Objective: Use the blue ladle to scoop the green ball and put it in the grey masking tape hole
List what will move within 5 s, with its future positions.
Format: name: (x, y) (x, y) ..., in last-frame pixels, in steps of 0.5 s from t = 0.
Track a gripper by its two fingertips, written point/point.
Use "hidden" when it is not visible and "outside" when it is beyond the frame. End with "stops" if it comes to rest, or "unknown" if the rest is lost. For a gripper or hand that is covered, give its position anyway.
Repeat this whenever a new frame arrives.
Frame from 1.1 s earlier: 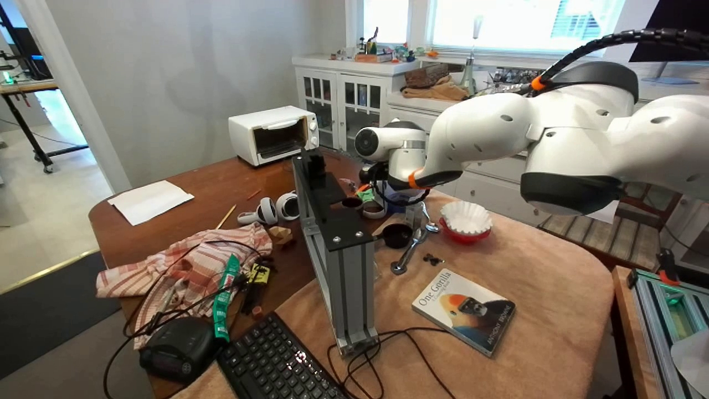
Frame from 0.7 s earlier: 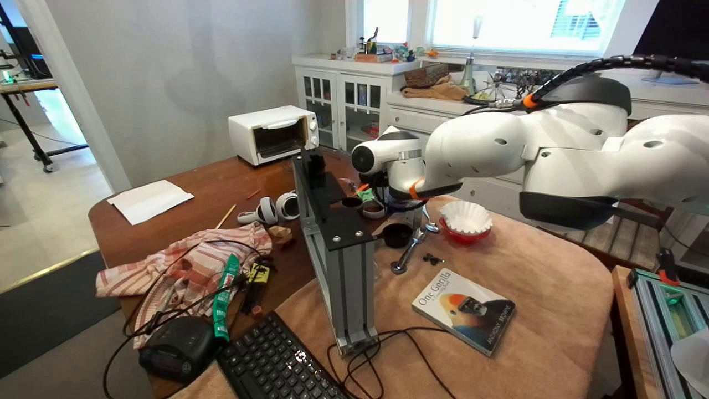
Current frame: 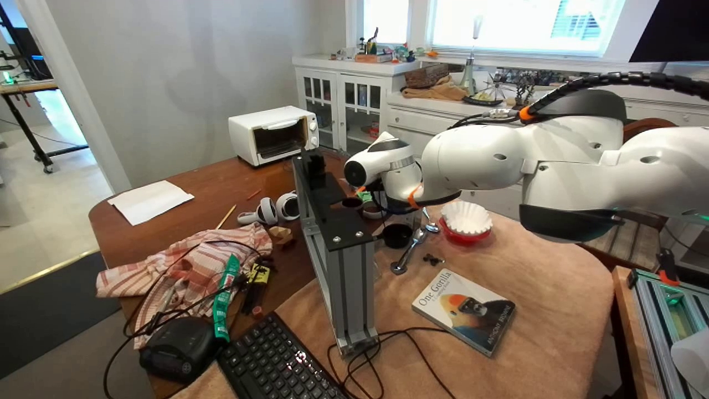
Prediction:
blue ladle with black grip block: hidden hidden hidden (394, 139) (398, 125) (392, 134) (400, 154) (397, 156) (390, 165) (390, 179) (385, 190)
gripper: (402, 147)/(387, 149) (406, 144)/(392, 147) (409, 143)/(395, 144) (423, 112)/(408, 111) (416, 91)/(400, 90) (399, 107)/(382, 107) (399, 131)/(382, 134) (398, 132)/(382, 135) (384, 136)/(371, 141) (384, 145)/(375, 151) (377, 159)/(372, 166)

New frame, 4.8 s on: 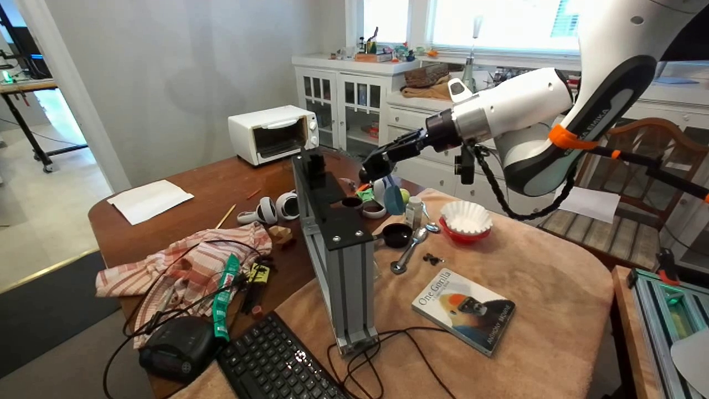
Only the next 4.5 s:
blue ladle with black grip block: (387, 186) (382, 196) (376, 205) (366, 204) (352, 205) (340, 210) stops
gripper: (379, 154)/(373, 161) (377, 159)/(372, 166) (364, 174)/(362, 185) (355, 167)/(354, 180) (338, 165)/(338, 180) (326, 177)/(328, 193) (321, 177)/(323, 193) (325, 171)/(329, 192) (349, 158)/(355, 179) (359, 146)/(363, 167)

